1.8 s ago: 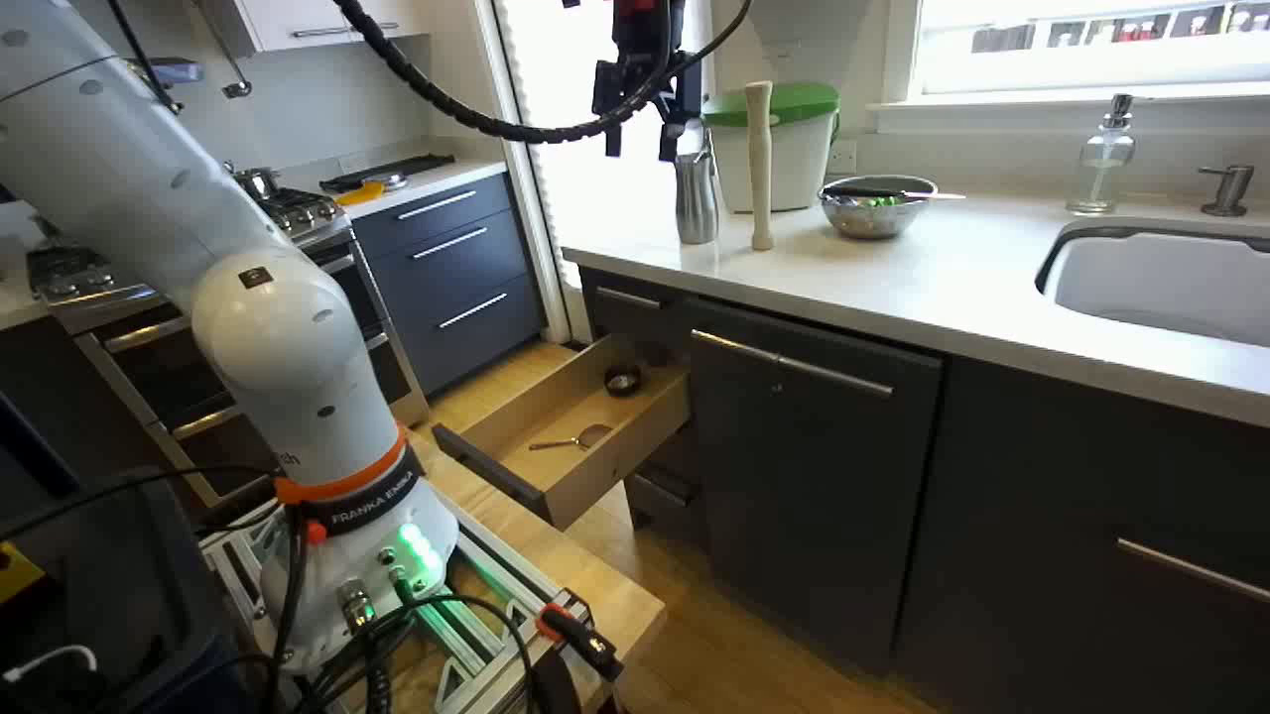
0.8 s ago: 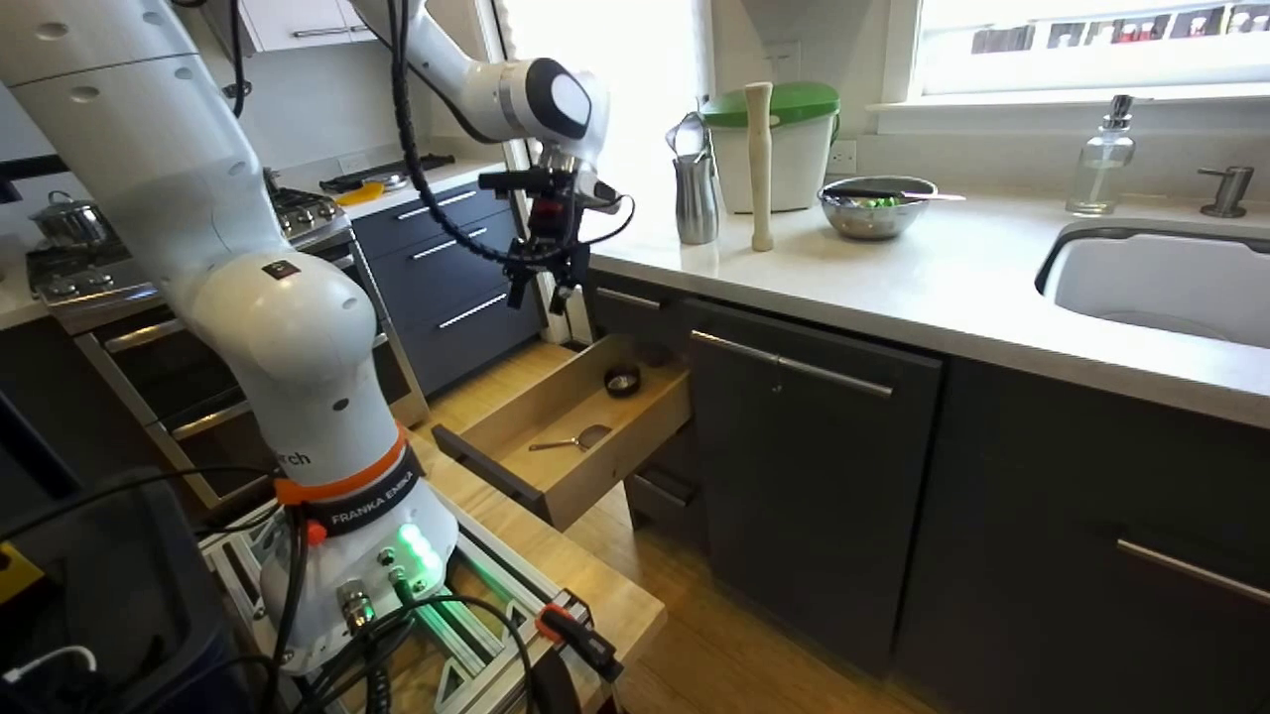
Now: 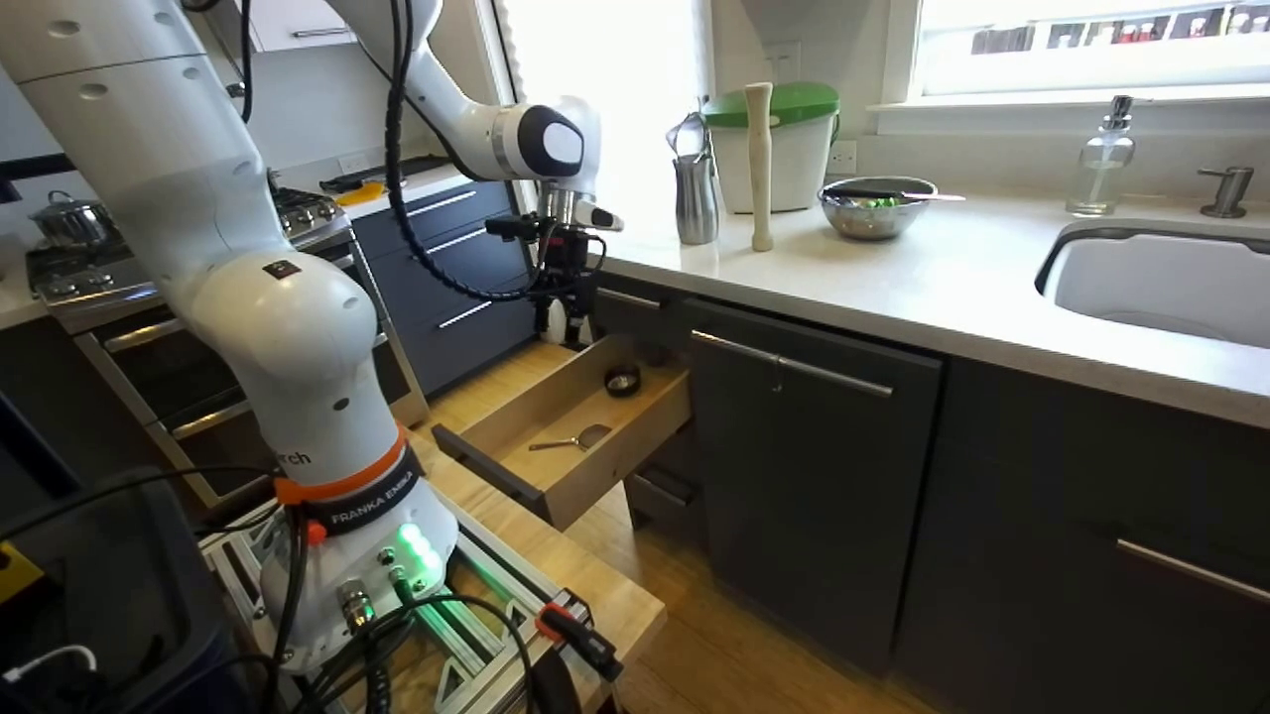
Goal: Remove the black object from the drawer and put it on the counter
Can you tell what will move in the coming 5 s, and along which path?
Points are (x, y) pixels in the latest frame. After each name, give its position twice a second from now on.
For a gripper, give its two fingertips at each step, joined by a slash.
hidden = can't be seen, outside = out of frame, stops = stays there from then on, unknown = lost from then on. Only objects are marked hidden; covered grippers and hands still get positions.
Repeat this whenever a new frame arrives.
gripper: (572, 341)/(543, 332) (586, 344)/(565, 332) (582, 387)/(566, 371) (567, 413)/(549, 395) (580, 401)/(575, 375) (582, 402)/(587, 371) (587, 407)/(595, 375) (601, 396)/(608, 365) (610, 395)/(616, 373) (612, 394)/(614, 387) (612, 390)/(613, 387)

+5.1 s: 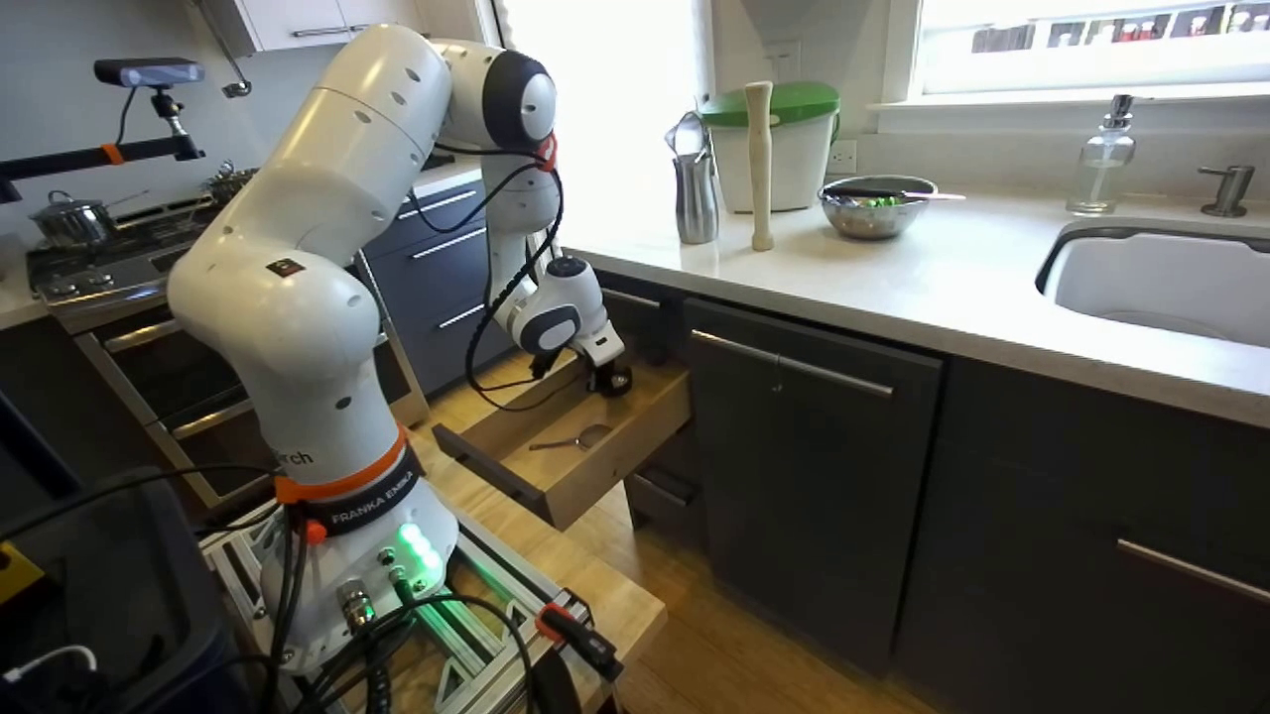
small black cup: (615, 381) (588, 384) (570, 344) (569, 291) (583, 249) (601, 217) (624, 207) (647, 198) (621, 207) (612, 206) (624, 203)
gripper: (607, 392)/(608, 389) (582, 404)/(583, 400) (561, 365)/(561, 361) (558, 287)/(556, 283) (591, 241)/(589, 237) (591, 232)/(589, 227) (608, 228)/(607, 223) (657, 208)/(657, 204) (620, 229)/(619, 225) (614, 216)/(614, 212) (620, 218)/(620, 215)

